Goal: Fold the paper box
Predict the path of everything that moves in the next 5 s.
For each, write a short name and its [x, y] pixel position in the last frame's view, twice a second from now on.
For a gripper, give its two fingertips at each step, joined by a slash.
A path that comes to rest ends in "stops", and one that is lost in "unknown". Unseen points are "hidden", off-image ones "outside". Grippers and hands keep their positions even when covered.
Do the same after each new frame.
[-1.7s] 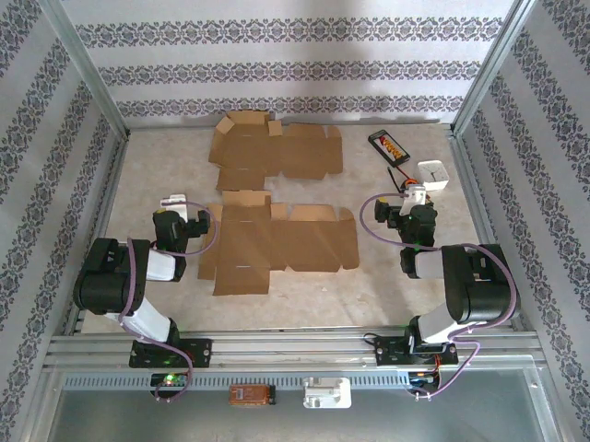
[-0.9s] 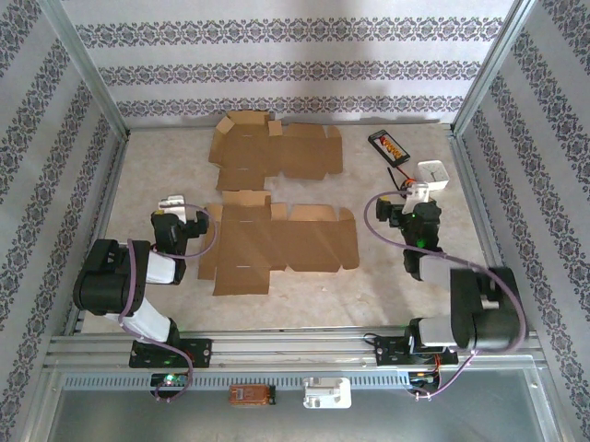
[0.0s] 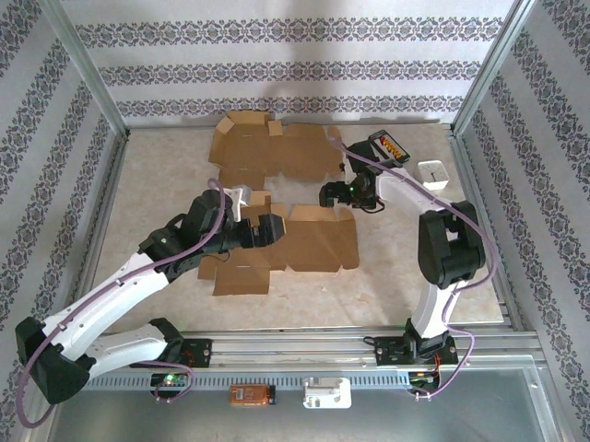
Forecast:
brown cardboard box blank: [270, 241] [270, 241] [270, 241] [267, 240] [265, 239] [265, 239] [272, 234] [282, 228] [285, 224] [276, 219] [269, 214]
robot's left gripper: [254, 228]/[283, 226] [226, 248]/[256, 240] [202, 254]/[231, 240] [194, 282]/[217, 260] [219, 300]/[226, 276] [215, 281]/[219, 266] [209, 252]/[209, 252] [226, 223]/[226, 223] [232, 220]/[232, 220] [215, 205]/[231, 213] [209, 191]/[219, 184]
robot's right gripper: [326, 203]/[355, 204] [294, 205]/[314, 189] [275, 219]/[290, 204] [278, 219]/[282, 214] [280, 218]/[281, 216] [281, 219]/[282, 218] [286, 227]/[295, 222] [293, 178]/[313, 156] [281, 174]/[281, 157] [282, 170]/[282, 169] [285, 174]/[285, 173]

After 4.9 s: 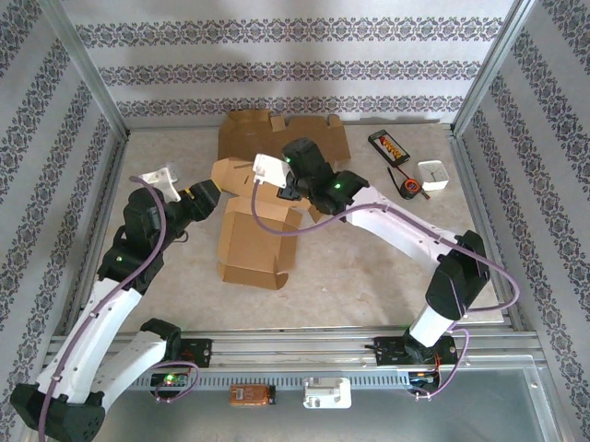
brown cardboard box blank: [267, 212] [275, 221] [282, 230] [285, 234] [285, 234] [287, 232] [290, 229] stops
robot's left gripper: [202, 188]/[216, 183] [229, 196]/[234, 187] [243, 187]/[246, 178] [257, 189]/[259, 184] [273, 195]/[275, 189] [257, 190]/[262, 183] [234, 214]/[244, 212] [254, 217]/[264, 216] [264, 213]/[269, 212] [277, 219]/[282, 219] [235, 186]/[249, 186]
robot's right gripper: [280, 170]/[280, 169] [290, 179]/[290, 179] [288, 182]/[288, 181] [289, 182]/[289, 181] [289, 183]/[289, 183] [300, 177]/[300, 177] stops

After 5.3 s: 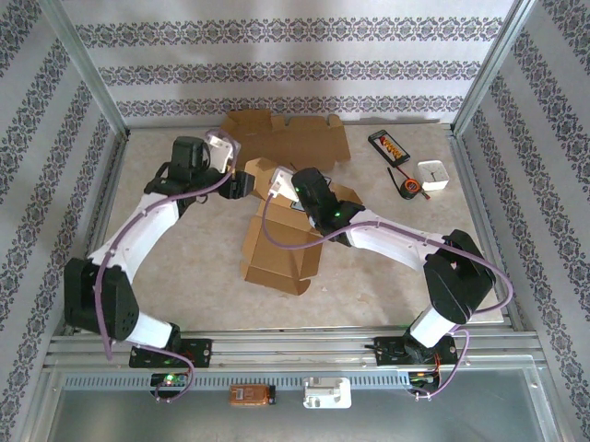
brown cardboard box blank: [294, 224] [294, 225] [280, 226] [280, 228] [283, 228] [285, 230] [289, 236] [295, 233] [303, 228] [306, 230] [313, 244]
robot's left gripper: [235, 172]/[253, 180] [252, 180]/[259, 184] [261, 170]/[262, 171] [272, 176]/[273, 177] [275, 177]/[276, 178] [284, 181]/[284, 182] [282, 183]/[283, 183] [282, 183]/[282, 183] [286, 182]/[287, 182] [289, 186]/[291, 186] [284, 210]/[285, 210]
robot's right gripper: [302, 177]/[303, 177] [299, 175]/[300, 175] [283, 192]/[291, 182] [308, 160]/[320, 161] [300, 179]/[309, 182] [300, 184]/[312, 186] [299, 197]/[315, 199] [305, 200]/[315, 200] [314, 194]/[327, 190] [316, 190]/[330, 185] [316, 196]/[329, 190]

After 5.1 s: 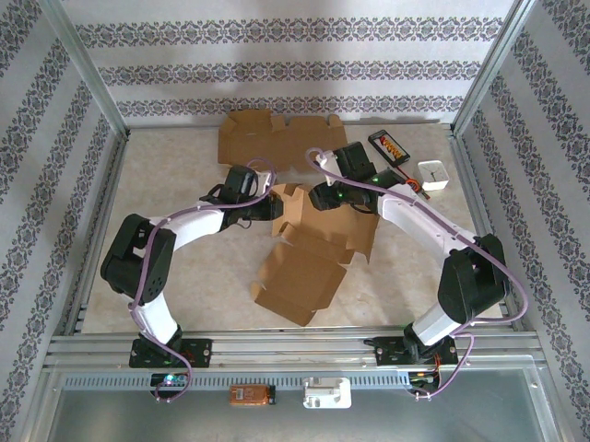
brown cardboard box blank: [314, 248] [311, 241] [308, 235] [305, 231] [301, 239] [297, 246] [300, 248] [301, 248] [301, 248] [301, 249] [302, 252]
robot's left gripper: [283, 209]/[284, 209] [280, 202]/[281, 202] [280, 201]/[281, 201] [277, 187]/[278, 187] [273, 206]/[274, 205] [270, 215]/[276, 214] [264, 231]/[275, 231] [235, 202]/[250, 204] [238, 197]/[252, 201] [259, 190]/[265, 193] [264, 194]/[264, 194]
robot's right gripper: [314, 198]/[327, 191] [312, 202]/[324, 189] [321, 189]/[322, 187] [316, 171]/[317, 170] [309, 182]/[310, 181] [312, 191]/[312, 191] [310, 196]/[310, 195] [308, 197]/[308, 196] [307, 196]/[307, 196] [306, 197]/[306, 196] [290, 209]/[299, 180]

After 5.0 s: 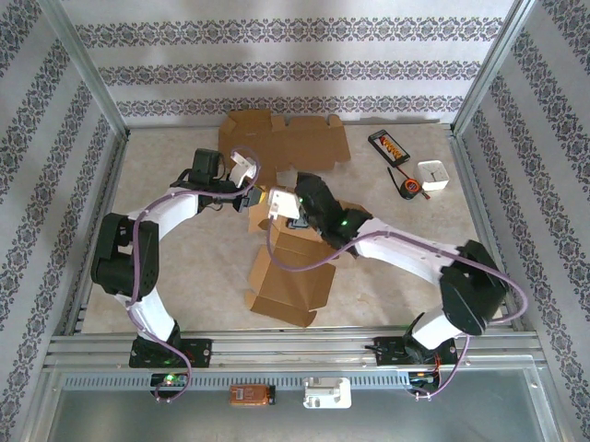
brown cardboard box blank: [302, 252] [300, 249] [301, 235] [291, 237] [295, 239] [297, 251] [298, 259] [299, 248] [295, 246] [292, 244] [290, 241]
robot's left gripper: [264, 194]/[264, 194] [276, 190]/[276, 191] [291, 170]/[291, 170] [291, 169]/[291, 169] [290, 174]/[290, 174] [278, 193]/[278, 193] [273, 201]/[273, 201] [269, 189]/[270, 189] [270, 187]/[270, 188] stops
robot's right gripper: [291, 209]/[299, 181] [305, 178]/[327, 168] [308, 195]/[326, 199] [307, 205]/[318, 206] [311, 200]/[324, 197] [307, 203]/[322, 199] [302, 216]/[320, 206] [306, 214]/[334, 198] [323, 210]/[343, 205] [323, 216]/[344, 210] [325, 219]/[340, 214]

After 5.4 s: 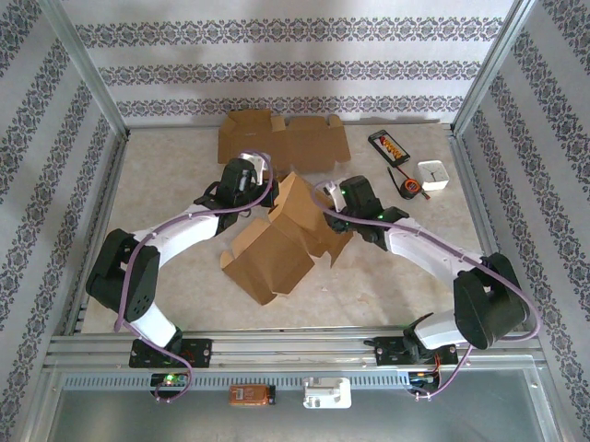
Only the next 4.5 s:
brown cardboard box blank: [289, 239] [292, 233] [291, 238] [286, 234] [282, 232] [279, 230] [277, 228] [272, 220] stops
robot's left gripper: [277, 185]/[277, 185] [281, 181]/[281, 181] [277, 195]/[278, 194] [265, 219]/[273, 218] [242, 199]/[253, 200] [243, 201]/[252, 207] [262, 200]/[265, 206] [271, 188]/[277, 199] [272, 176]/[281, 195] [249, 168]/[258, 195]
robot's right gripper: [328, 214]/[336, 210] [333, 201]/[339, 197] [330, 204]/[335, 199] [321, 206]/[325, 199] [320, 206]/[324, 198] [319, 207]/[322, 199] [317, 207]/[321, 199] [316, 209]/[320, 200] stops

